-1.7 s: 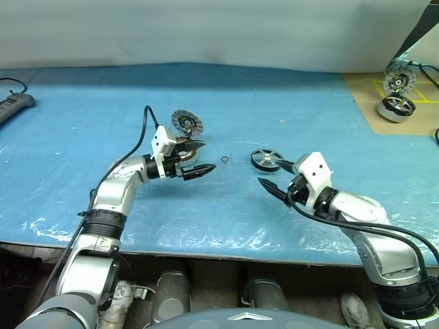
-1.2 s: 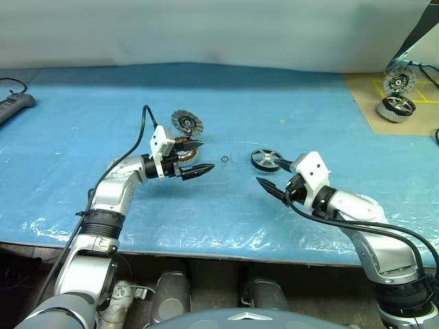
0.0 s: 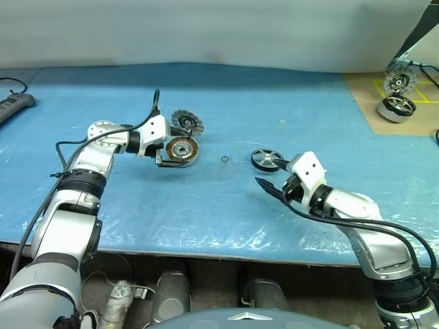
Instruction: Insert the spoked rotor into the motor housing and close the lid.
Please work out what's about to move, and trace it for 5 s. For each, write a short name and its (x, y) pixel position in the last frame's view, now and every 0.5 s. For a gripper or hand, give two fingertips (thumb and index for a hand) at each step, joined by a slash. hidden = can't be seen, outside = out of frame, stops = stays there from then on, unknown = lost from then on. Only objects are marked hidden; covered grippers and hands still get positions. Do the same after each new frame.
motor housing with copper coils: (182, 151) (183, 152) (184, 153) (185, 154) (195, 157) (206, 171) (209, 178) (208, 177) (206, 176) stops
round grey motor lid: (187, 123) (188, 124) (189, 124) (191, 127) (203, 130) (212, 141) (214, 148) (213, 148) (212, 146) stops
left gripper: (189, 134)/(187, 163) (189, 140)/(187, 166) (188, 146)/(187, 169) (187, 154)/(186, 168) (196, 158)/(194, 170) (206, 171)/(206, 182) (209, 177)/(213, 193) (203, 173)/(208, 192) (195, 171)/(198, 190) (199, 176)/(202, 195) (201, 174)/(205, 193)
right gripper: (254, 177)/(272, 160) (256, 181)/(274, 165) (258, 184)/(276, 170) (259, 186)/(277, 171) (260, 187)/(278, 172) (260, 189)/(278, 174) (258, 190)/(276, 174) (253, 187)/(271, 171) (242, 175)/(259, 160) (227, 163)/(240, 148) (217, 164)/(226, 151)

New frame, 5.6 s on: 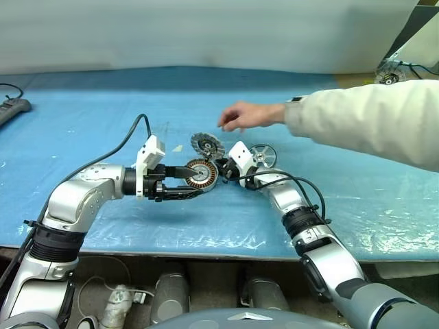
small dark ring washer: hidden hidden hidden hidden hidden (244, 172) (244, 172) (242, 175) (225, 173) (205, 171) (196, 171)
spoked rotor: (261, 157) (263, 158) (265, 158) (263, 158) (270, 160) (277, 162) (282, 162) (282, 160) (280, 157) stops
left gripper: (200, 173)/(204, 191) (197, 174)/(202, 193) (196, 176)/(200, 195) (196, 176)/(200, 195) (198, 176)/(202, 195) (200, 176)/(203, 195) (201, 177)/(205, 195) (200, 175)/(205, 195) (189, 175)/(198, 195) (176, 182)/(188, 199) (167, 189)/(182, 203)
right gripper: (215, 164)/(219, 158) (216, 166)/(222, 153) (217, 169)/(225, 151) (217, 169)/(225, 156) (223, 171)/(232, 159) (229, 174)/(240, 162) (234, 174)/(244, 165) (237, 177)/(243, 171) (222, 176)/(224, 169) (203, 174)/(204, 167) (194, 174)/(196, 167)
human hand: (224, 129)/(218, 125) (223, 150)/(216, 144) (227, 164)/(220, 154) (224, 152)/(215, 145) outside outside outside outside outside outside outside

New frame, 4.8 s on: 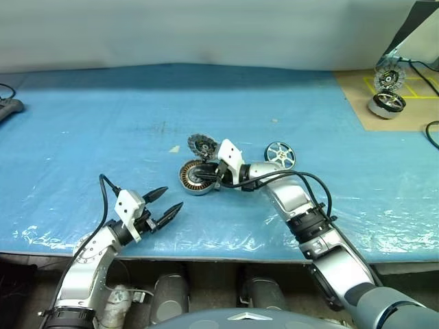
left gripper: (168, 187)/(183, 202) (168, 189)/(182, 203) (168, 189)/(181, 204) (172, 188)/(185, 203) (175, 186)/(189, 201) (177, 183)/(192, 198) (180, 180)/(194, 196) (180, 181)/(194, 196) (179, 184)/(192, 199) (176, 181)/(189, 197) (169, 175)/(181, 191)
right gripper: (194, 173)/(195, 167) (195, 174)/(197, 168) (195, 175)/(198, 169) (193, 176)/(195, 169) (191, 177)/(193, 170) (194, 176)/(196, 170) (193, 175)/(195, 169) (194, 177)/(196, 169) (195, 178)/(198, 169) (191, 176)/(199, 163) (187, 168)/(191, 164)

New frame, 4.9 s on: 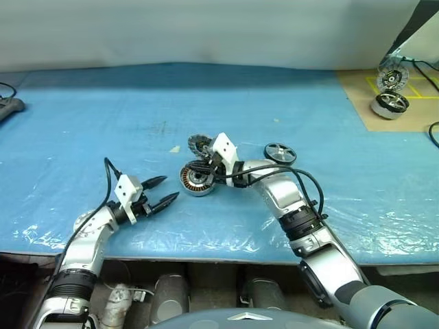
left gripper: (167, 176)/(180, 192) (174, 169)/(187, 185) (175, 166)/(188, 181) (176, 162)/(189, 177) (173, 159)/(187, 173) (174, 161)/(188, 175) (175, 163)/(189, 177) (176, 164)/(191, 178) (178, 161)/(193, 175) (175, 164)/(189, 178) (175, 166)/(188, 181)
right gripper: (186, 167)/(189, 163) (193, 171)/(196, 167) (193, 171)/(195, 166) (192, 169)/(195, 165) (192, 169)/(195, 164) (194, 173)/(196, 168) (195, 178)/(197, 171) (201, 177)/(202, 170) (200, 167)/(199, 160) (190, 180)/(197, 161) (192, 180)/(197, 163)

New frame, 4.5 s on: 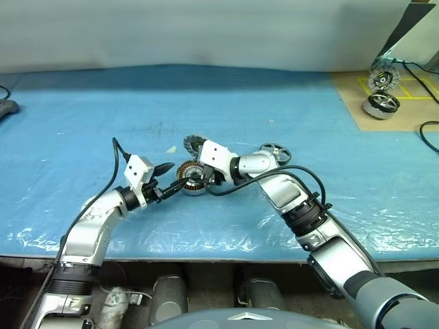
right gripper: (190, 180)/(197, 161) (192, 180)/(197, 163) (194, 181)/(197, 166) (194, 180)/(196, 165) (193, 180)/(196, 165) (191, 181)/(191, 167) (192, 182)/(192, 167) (192, 186)/(193, 168) (192, 185)/(193, 167) (193, 186)/(193, 171) (193, 185)/(193, 174)

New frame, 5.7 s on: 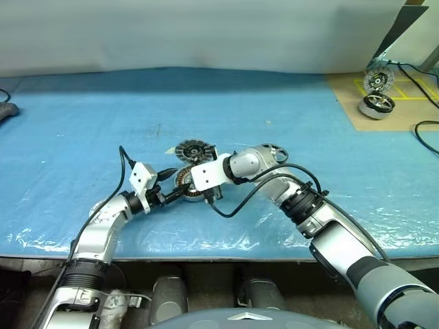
round grey motor lid: (193, 151) (192, 150) (190, 151) (189, 151) (192, 151) (195, 150) (194, 149) (192, 149) (191, 150) (188, 153) (185, 156)
left gripper: (178, 169)/(191, 184) (178, 168)/(191, 183) (177, 169)/(189, 184) (173, 172)/(186, 187) (173, 172)/(185, 188) (171, 175)/(183, 190) (168, 178)/(180, 194) (171, 175)/(185, 191) stops
right gripper: (193, 185)/(193, 169) (192, 183)/(194, 162) (194, 183)/(193, 163) (195, 186)/(192, 166) (200, 187)/(194, 168) (203, 186)/(197, 168) (202, 186)/(196, 169) (200, 185)/(194, 169) (198, 185)/(192, 170) (195, 189)/(190, 172) (193, 191)/(188, 175)

